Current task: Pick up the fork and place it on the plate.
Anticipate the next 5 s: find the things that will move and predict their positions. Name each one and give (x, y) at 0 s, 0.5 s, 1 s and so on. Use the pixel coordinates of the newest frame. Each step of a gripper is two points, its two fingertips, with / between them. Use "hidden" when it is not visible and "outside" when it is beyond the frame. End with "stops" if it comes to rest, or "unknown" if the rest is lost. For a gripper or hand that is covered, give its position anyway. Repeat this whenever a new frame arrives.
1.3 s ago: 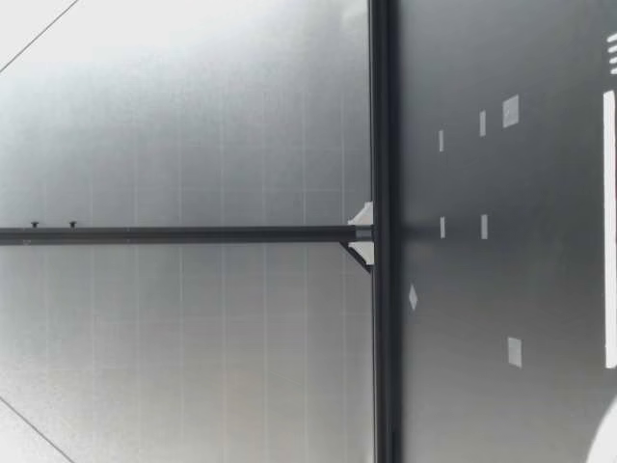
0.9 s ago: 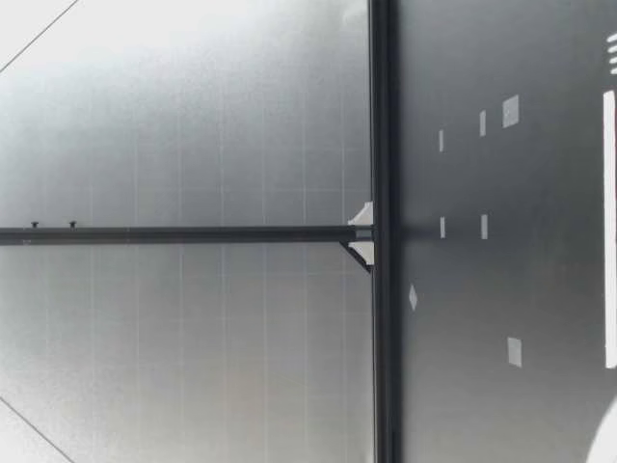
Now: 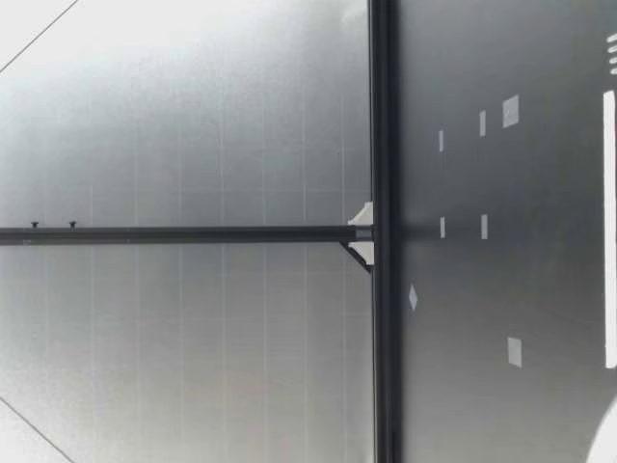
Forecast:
white plastic fork: (613, 54) (613, 54) (613, 54) (613, 54) hidden (584, 135) hidden hidden hidden hidden hidden

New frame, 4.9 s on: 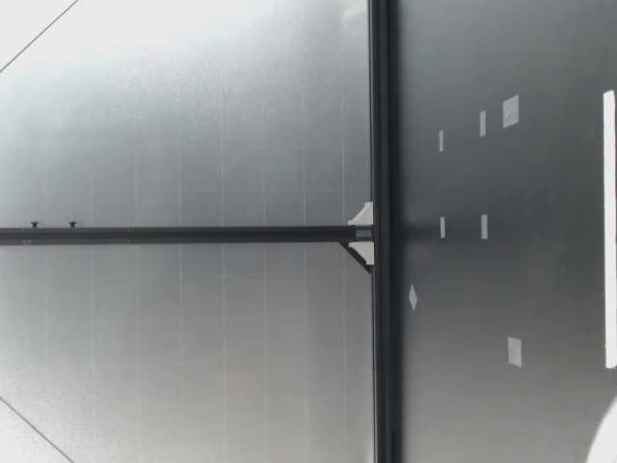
robot gripper: outside outside (109, 259)/(120, 250) (146, 258)/(155, 249) (192, 264)/(200, 256) (206, 272)/(214, 264) (206, 275)/(213, 268) (205, 278)/(213, 270) (205, 278)/(213, 270) (150, 268)/(159, 261) (12, 242)/(23, 239)

